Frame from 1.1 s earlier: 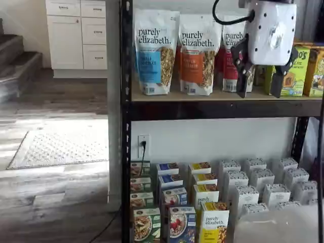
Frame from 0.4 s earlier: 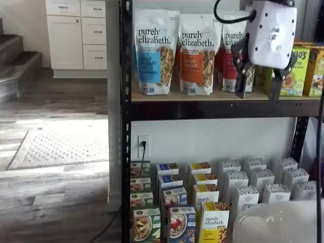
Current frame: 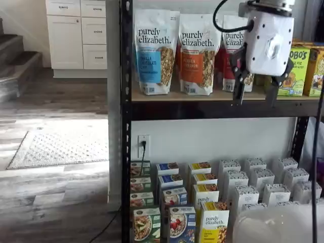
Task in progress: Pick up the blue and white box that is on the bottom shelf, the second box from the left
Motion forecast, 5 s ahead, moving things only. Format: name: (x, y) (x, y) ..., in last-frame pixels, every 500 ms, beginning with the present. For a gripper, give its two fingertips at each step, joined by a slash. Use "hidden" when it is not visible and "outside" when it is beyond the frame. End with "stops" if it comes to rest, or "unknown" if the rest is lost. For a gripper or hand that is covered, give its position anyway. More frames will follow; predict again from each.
robot gripper: (236, 106)/(270, 108) (226, 126)/(259, 127) (215, 153)/(245, 153) (209, 173)/(239, 173) (206, 183)/(234, 181) (200, 188)/(227, 188) (195, 194)/(220, 195) (190, 201)/(214, 202) (185, 210)/(209, 209) (182, 216)/(205, 214) (182, 218)/(204, 216)

